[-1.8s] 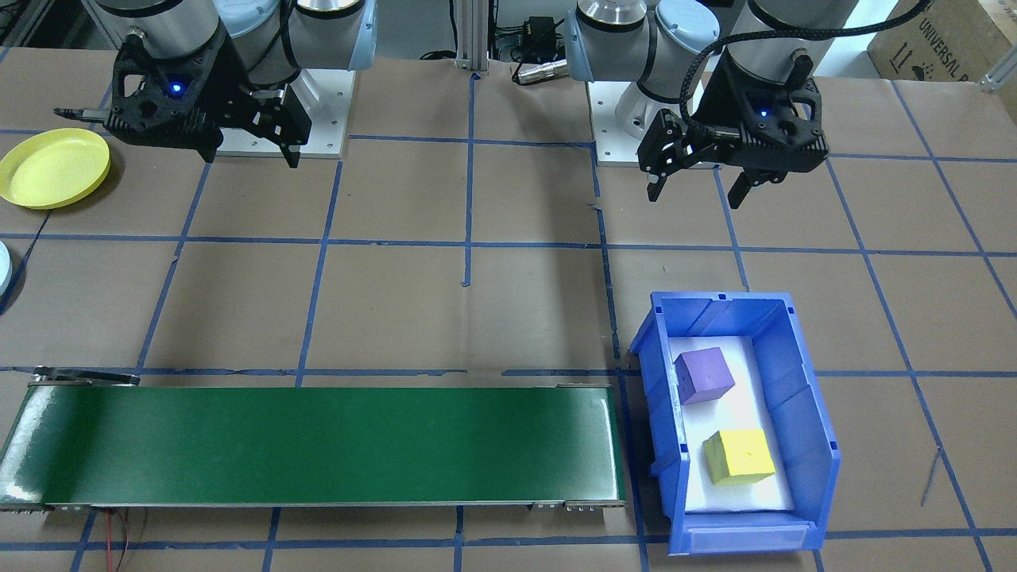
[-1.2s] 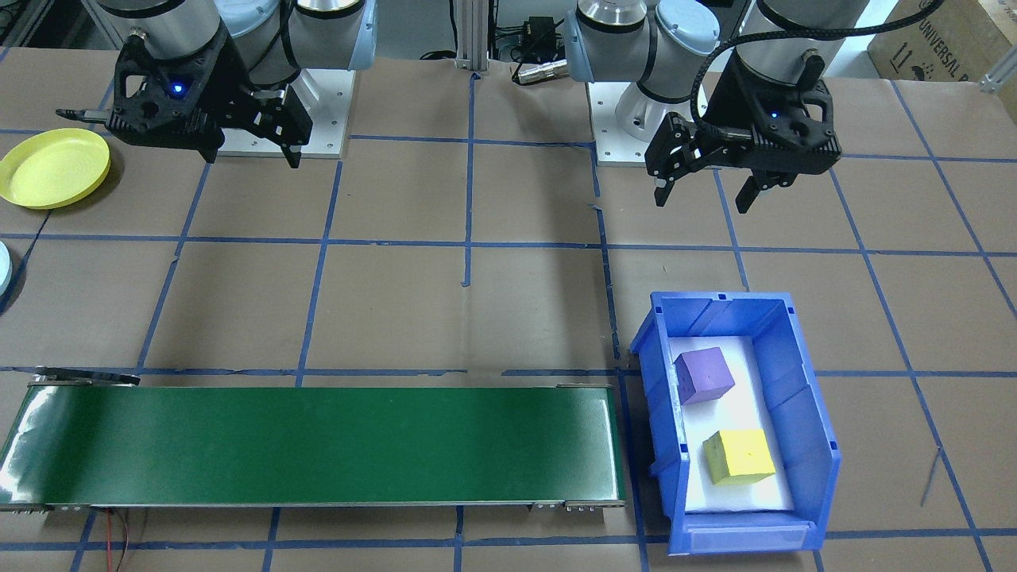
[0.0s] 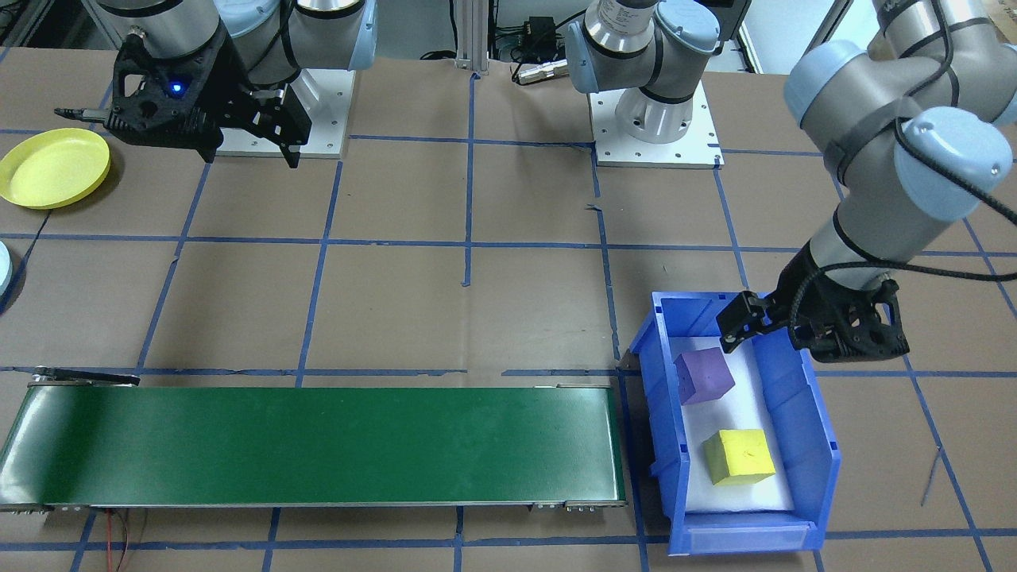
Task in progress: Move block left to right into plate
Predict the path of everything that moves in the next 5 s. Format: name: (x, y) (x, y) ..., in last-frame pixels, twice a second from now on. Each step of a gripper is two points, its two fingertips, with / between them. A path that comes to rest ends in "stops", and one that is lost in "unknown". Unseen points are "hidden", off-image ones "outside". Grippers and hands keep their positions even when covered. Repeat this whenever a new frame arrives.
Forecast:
purple cube: (704, 373) (704, 373) (704, 373) (704, 374) (706, 374) (707, 375) (691, 381) (670, 390) (643, 401) (600, 420) (562, 435)
right gripper: (726, 346)/(798, 353) (714, 354)/(782, 363) (701, 362)/(766, 373) (691, 369)/(752, 382) (690, 371)/(748, 382) (688, 373)/(745, 383) (676, 374)/(728, 381) (659, 376)/(708, 380) (635, 382)/(681, 383) (591, 403)/(636, 402) (582, 419)/(630, 418)

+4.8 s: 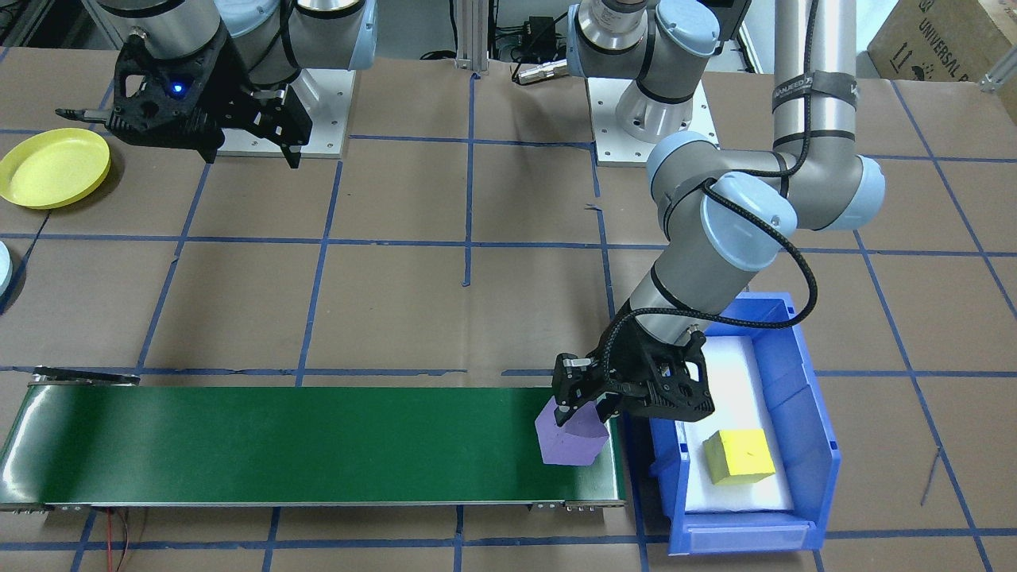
purple cube: (570, 432) (546, 439) (521, 446) (495, 450) (470, 450) (444, 450) (418, 450) (392, 450) (367, 450) (341, 450) (315, 450)
yellow cube: (739, 456) (739, 456) (739, 456) (739, 456) (739, 456) (739, 456) (747, 449) (755, 443) (695, 441) (621, 440) (548, 439)
left gripper: (208, 161)/(294, 165) (208, 161)/(294, 166) (208, 162)/(294, 167) (201, 165)/(288, 170) (187, 170)/(276, 176) (172, 177)/(263, 183) (141, 259)/(230, 261) (111, 341)/(197, 338) (127, 387)/(209, 380) (155, 425)/(231, 412) (182, 461)/(253, 443)
right gripper: (561, 416)/(605, 415) (625, 425)/(680, 425) (689, 434)/(755, 435) (720, 444)/(789, 445) (720, 454)/(784, 456) (720, 464)/(779, 465) (726, 452)/(785, 450) (731, 441)/(792, 435) (673, 433)/(733, 432) (600, 427)/(659, 432) (534, 417)/(593, 428)

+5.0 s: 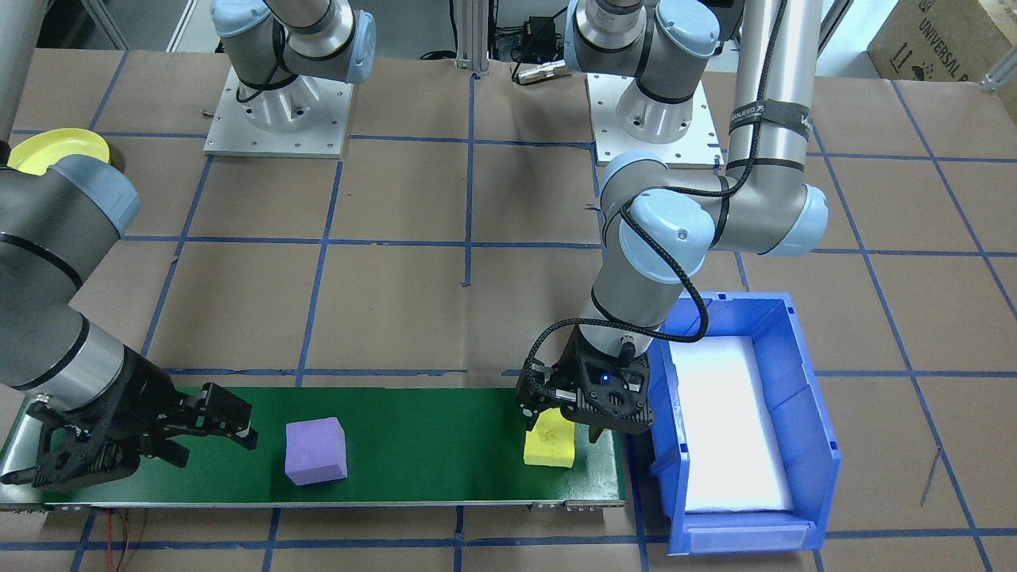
purple cube: (316, 450) (291, 452) (265, 453) (189, 419) (64, 350) hidden hidden hidden hidden hidden hidden
yellow cube: (550, 439) (524, 439) (497, 439) (471, 439) (444, 439) (418, 439) (393, 439) (368, 439) (340, 439) (315, 439) (290, 439)
left gripper: (181, 461)/(253, 443) (196, 461)/(263, 446) (211, 461)/(274, 448) (160, 424)/(211, 414) (48, 351)/(76, 345) outside outside outside outside outside (137, 420)/(206, 420)
right gripper: (531, 421)/(590, 432) (588, 355)/(656, 361) (646, 290)/(722, 290) (670, 252)/(751, 251) (664, 241)/(742, 241) stops

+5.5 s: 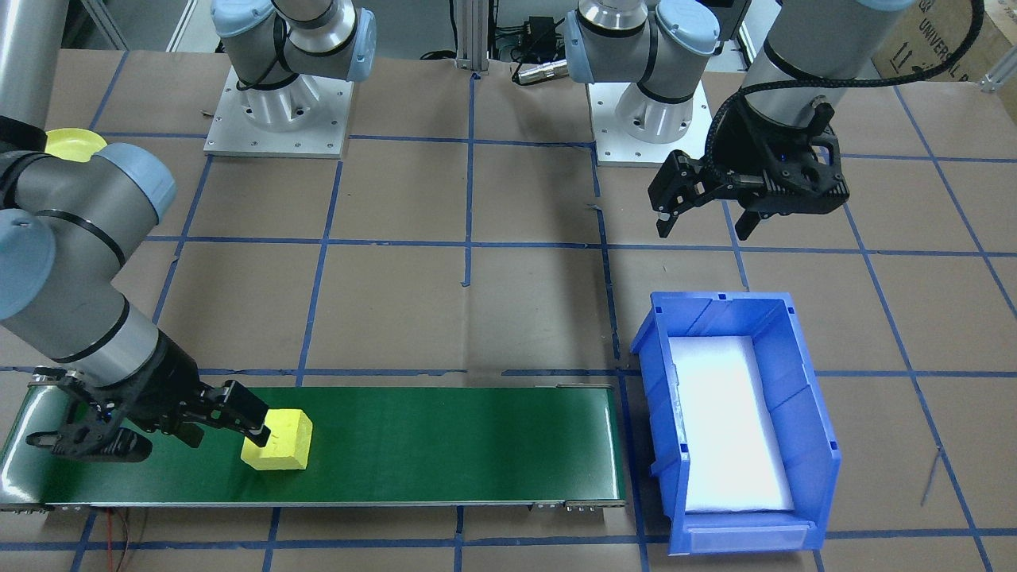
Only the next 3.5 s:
yellow cube: (277, 439) (184, 391) (92, 344) (56, 278) (35, 207) (25, 163) (35, 176) (35, 176)
left gripper: (197, 442)/(264, 439) (124, 396)/(188, 394) (50, 351)/(111, 349) (24, 286)/(74, 283) (10, 215)/(47, 212) (0, 168)/(26, 165) (1, 188)/(27, 187) (6, 251)/(70, 259)

